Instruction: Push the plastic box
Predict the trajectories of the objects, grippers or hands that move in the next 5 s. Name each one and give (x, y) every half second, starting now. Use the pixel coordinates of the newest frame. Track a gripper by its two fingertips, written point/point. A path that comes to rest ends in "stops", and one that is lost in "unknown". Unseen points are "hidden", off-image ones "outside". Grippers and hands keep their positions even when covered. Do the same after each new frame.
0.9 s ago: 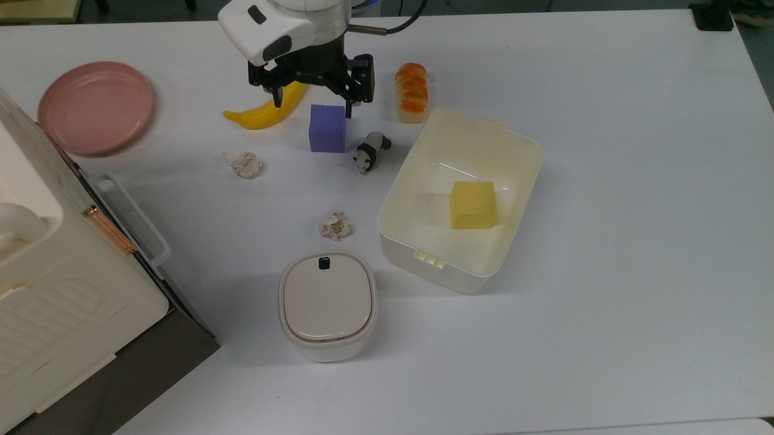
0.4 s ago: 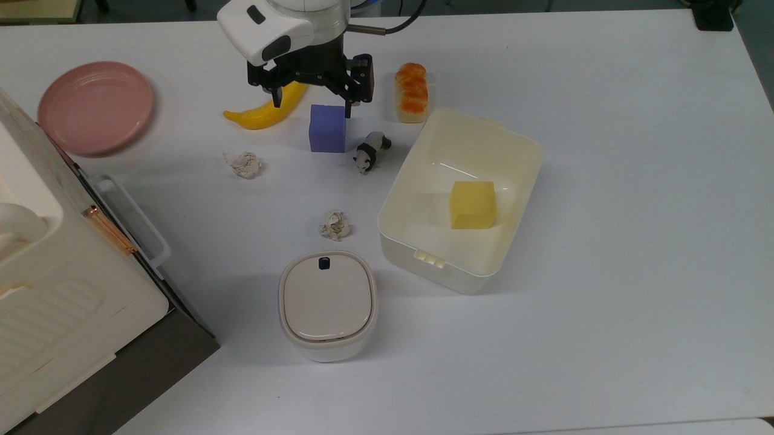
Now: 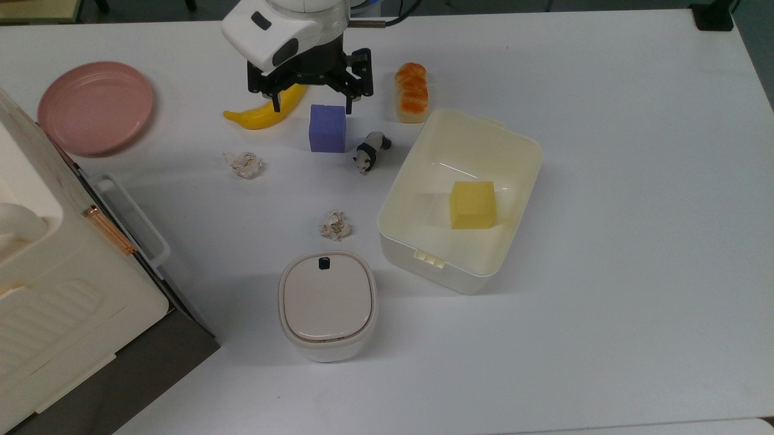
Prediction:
translucent cream plastic box: (460, 201) (460, 201) (460, 201) (460, 201) (461, 201) (473, 206) (491, 216) (504, 224) stops
yellow cube: (473, 205) (473, 205) (473, 205) (473, 205) (474, 206) (488, 212) (503, 221) (515, 229) stops
gripper: (281, 106)/(345, 109) (282, 124)/(336, 99) (307, 145)/(344, 106) (337, 181)/(367, 141) (372, 198)/(399, 160) (389, 198)/(418, 161) (408, 201)/(437, 165) (413, 221)/(441, 185) (397, 218)/(428, 183) (341, 170)/(392, 151) (304, 140)/(366, 142)

